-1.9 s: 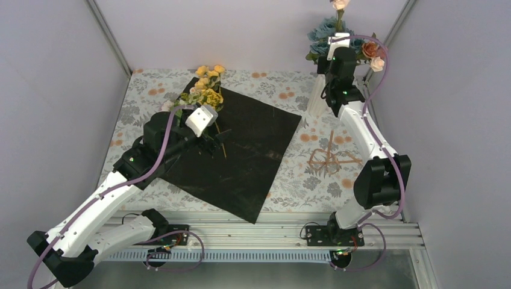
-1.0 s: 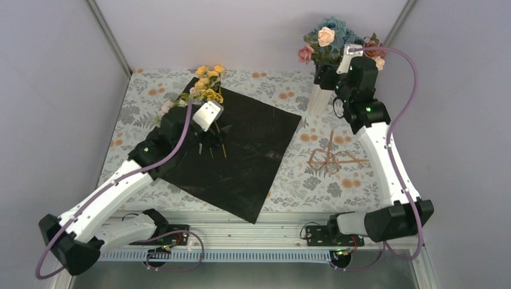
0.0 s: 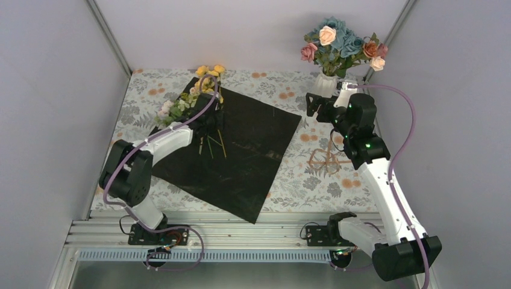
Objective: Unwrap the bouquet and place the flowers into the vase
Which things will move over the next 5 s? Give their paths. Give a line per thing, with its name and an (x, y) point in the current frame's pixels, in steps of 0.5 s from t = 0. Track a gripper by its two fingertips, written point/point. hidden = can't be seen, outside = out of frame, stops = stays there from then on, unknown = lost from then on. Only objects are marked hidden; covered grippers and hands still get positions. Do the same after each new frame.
yellow rose bunch: (211, 94) (214, 93) (217, 92) (223, 88) (231, 80) (238, 64) (258, 54) (289, 63) (312, 80) (321, 92) (321, 80)
robot's left gripper: (214, 115)/(222, 116) (216, 124)/(221, 124) (219, 127)/(223, 127) (222, 123)/(223, 123) (227, 116)/(228, 116) (228, 108)/(228, 108) (231, 110)/(232, 111) (239, 123)/(239, 123) (243, 136)/(243, 138) (247, 149)/(247, 150) (251, 152)/(250, 156)
robot's right gripper: (307, 95)/(331, 97) (306, 95)/(330, 97) (308, 94)/(332, 96) (307, 94)/(331, 96) (301, 100)/(322, 100) (290, 102)/(305, 101) (265, 104)/(275, 99) (254, 114)/(258, 95) (257, 121)/(258, 98) (267, 128)/(265, 102) (265, 115)/(265, 113)

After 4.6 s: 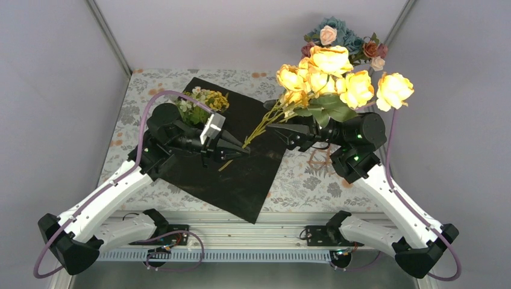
yellow rose bunch: (322, 94) (321, 75) (320, 56) (338, 42) (369, 33) (386, 27) (374, 29) (374, 28) (365, 30) (363, 27) (361, 27)
robot's left gripper: (249, 152)/(249, 153) (252, 148)/(250, 157) (247, 127)/(250, 157) (218, 114)/(237, 136) (208, 115)/(230, 135) (208, 114)/(230, 135) (208, 114)/(230, 135) (209, 115)/(230, 136) stops
robot's right gripper: (267, 127)/(265, 105) (265, 112)/(265, 110) (287, 72)/(288, 71) (323, 50)/(325, 50) (366, 28)/(367, 28) (385, 21)/(386, 22) (368, 26)/(369, 27) (367, 24)/(368, 25) (359, 34)/(360, 35) (358, 28)/(359, 29) (355, 26)/(356, 26)

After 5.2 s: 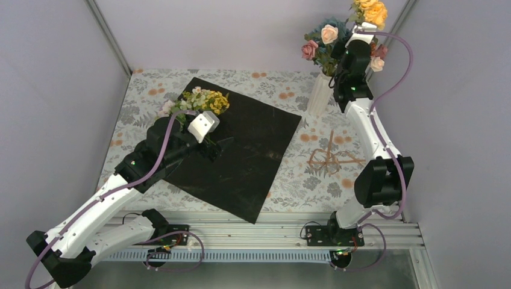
yellow rose bunch: (362, 30) (362, 30) (361, 31) (365, 27) (363, 24) (358, 24) (359, 23) (359, 19) (357, 18) (355, 18) (361, 12)
blue rose bunch: (336, 42) (336, 40) (335, 39) (337, 31) (337, 31) (335, 39) (334, 38) (331, 35) (325, 36) (322, 38) (325, 28)
robot's left gripper: (212, 117)/(233, 139) (212, 117)/(233, 139) (212, 116)/(232, 139) (211, 116)/(231, 139) (213, 116)/(234, 135) (242, 63)/(257, 71) (279, 49)/(289, 53) (302, 64)/(310, 68) (307, 55)/(312, 59) (308, 63)/(313, 68) (310, 60)/(316, 65)
robot's right gripper: (355, 33)/(356, 33) (357, 31)/(358, 32) (353, 37)/(354, 37) (356, 26)/(358, 27) (354, 27)/(355, 28) (350, 31)/(352, 31) (348, 32)/(349, 32) (349, 27)/(350, 27) (345, 28)/(347, 28) (342, 29)/(343, 29) (345, 23)/(346, 23)

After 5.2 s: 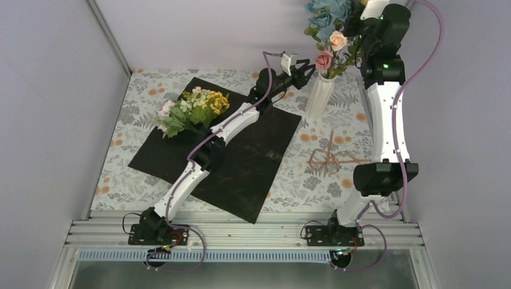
yellow rose bunch: (367, 6) (358, 14) (353, 18) (350, 19) (346, 21) (346, 21) (347, 19) (354, 11) (358, 10) (362, 13) (366, 18)
peach and pink rose stem: (331, 55) (325, 56) (325, 59) (327, 63) (323, 62) (322, 62) (332, 63) (345, 64) stops
blue rose bunch: (328, 19) (324, 32) (322, 37) (321, 36) (320, 37) (319, 37) (323, 37) (328, 42) stops
robot's right gripper: (355, 3)/(356, 3) (343, 27)/(344, 27) (343, 26)/(344, 26) (338, 28)/(339, 28) (334, 29)/(335, 29) (333, 30)/(335, 29) (333, 30)/(334, 29) (342, 16)/(343, 15) (348, 9)/(350, 8) (348, 18)/(349, 17) (354, 21)/(356, 21)

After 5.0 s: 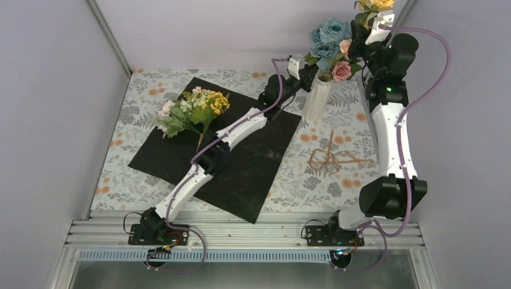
yellow rose bunch: (366, 18) (362, 27) (356, 34) (353, 37) (351, 42) (351, 51) (351, 58) (350, 62) stops
peach and pink rose stem: (342, 63) (340, 71) (340, 74) (338, 72) stops
blue rose bunch: (330, 46) (329, 47) (328, 48) (326, 48) (323, 49) (322, 51) stops
robot's left gripper: (319, 64)/(320, 64) (319, 65)/(319, 65) (320, 68)/(320, 68) (317, 68)/(317, 68) (316, 71)/(317, 72) (314, 72)/(316, 73) (307, 72)/(312, 75) (301, 74)/(308, 78) (278, 85)/(294, 92) (220, 90)/(244, 94) (200, 110)/(216, 113)
robot's right gripper: (354, 22)/(356, 21) (347, 43)/(348, 43) (343, 51)/(345, 51) (336, 58)/(339, 58) (336, 61)/(347, 63) (343, 63)/(357, 68) (349, 74)/(368, 85) (352, 76)/(375, 90) (357, 97)/(378, 116) (329, 120)/(350, 133) (317, 125)/(337, 132)

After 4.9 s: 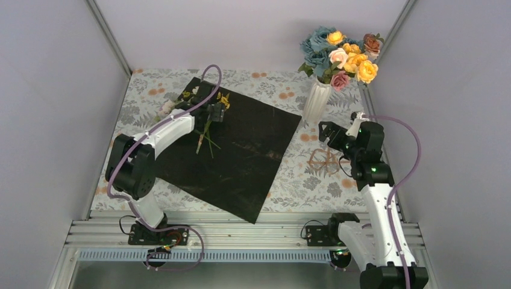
pink and lilac flower bunch: (176, 118) (176, 118) (176, 118) (175, 118) (173, 114) (178, 98) (203, 73) (223, 70) (224, 72) (268, 49) (304, 48)
small yellow blossom sprig: (212, 113) (212, 113) (212, 113) (212, 113) (213, 113) (216, 114) (223, 118) stops
white blossom sprig: (194, 109) (194, 109) (194, 109) (195, 109) (197, 110) (202, 110) (208, 111) stops
robot's left gripper: (201, 106)/(220, 109) (196, 117)/(208, 118) (181, 123)/(191, 117) (187, 130)/(193, 123) (192, 131)/(194, 129) (181, 100)/(182, 100) (200, 91)/(201, 92) (228, 102)/(228, 102) (230, 105)/(233, 113) (211, 99)/(228, 116) (198, 108)/(219, 123)
robot's right gripper: (320, 123)/(340, 132) (312, 125)/(332, 131) (309, 126)/(328, 132) (306, 128)/(325, 133) (302, 129)/(321, 133) (288, 131)/(306, 132) (253, 114)/(266, 109) (225, 101)/(234, 96) (226, 97)/(227, 96) (270, 64)/(271, 63) (305, 60)/(307, 59)

